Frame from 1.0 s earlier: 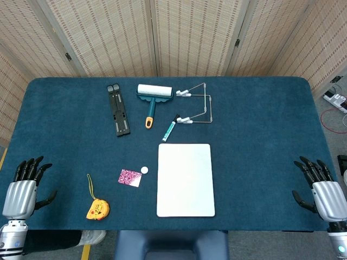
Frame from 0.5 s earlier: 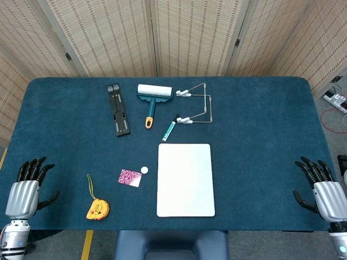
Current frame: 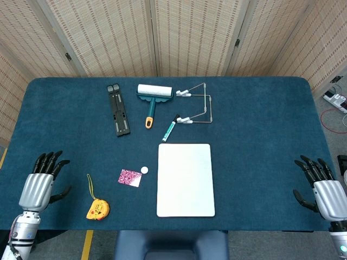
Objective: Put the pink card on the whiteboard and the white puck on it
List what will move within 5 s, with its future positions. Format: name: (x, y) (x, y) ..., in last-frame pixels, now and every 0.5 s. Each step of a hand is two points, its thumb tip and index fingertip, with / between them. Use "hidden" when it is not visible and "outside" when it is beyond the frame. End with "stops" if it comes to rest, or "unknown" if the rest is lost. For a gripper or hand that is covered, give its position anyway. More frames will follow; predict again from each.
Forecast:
pink patterned card: (130, 178) (130, 178) (130, 178) (130, 178) (130, 178) (130, 178) (131, 177) (151, 179) (174, 184) (178, 185) (179, 186)
left robot hand: (70, 186)/(69, 161) (104, 181)/(113, 159) (120, 184)/(131, 163) (125, 184)/(135, 167) (126, 184)/(135, 168) (127, 183)/(135, 168) (126, 183)/(135, 166) (144, 184)/(156, 168) (169, 188)/(179, 173) (164, 186)/(175, 169) (148, 178)/(158, 162)
right robot hand: (294, 190)/(295, 161) (296, 191)/(296, 161) (298, 191)/(299, 161) stops

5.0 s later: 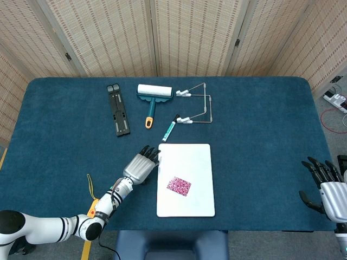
small white puck: hidden (144, 170) (144, 170) (143, 169) (158, 178) (171, 183) (180, 185) stops
left robot hand: (148, 178)/(158, 162) (143, 174)/(150, 159) (143, 174)/(151, 159) (142, 173)/(149, 159) (156, 182)/(163, 171) (170, 187)/(178, 175) (179, 188)/(188, 176) (176, 184)/(187, 168) (147, 170)/(155, 149) (98, 166)/(99, 143) (73, 176)/(72, 152)
right robot hand: (300, 191)/(302, 161) (300, 191)/(302, 161) (301, 191)/(303, 161) (301, 191)/(303, 161) (300, 191)/(302, 161) (301, 190)/(302, 161) (301, 190)/(303, 160) (302, 190)/(304, 161) (302, 190)/(304, 160) (299, 189)/(299, 159) (296, 190)/(295, 160)

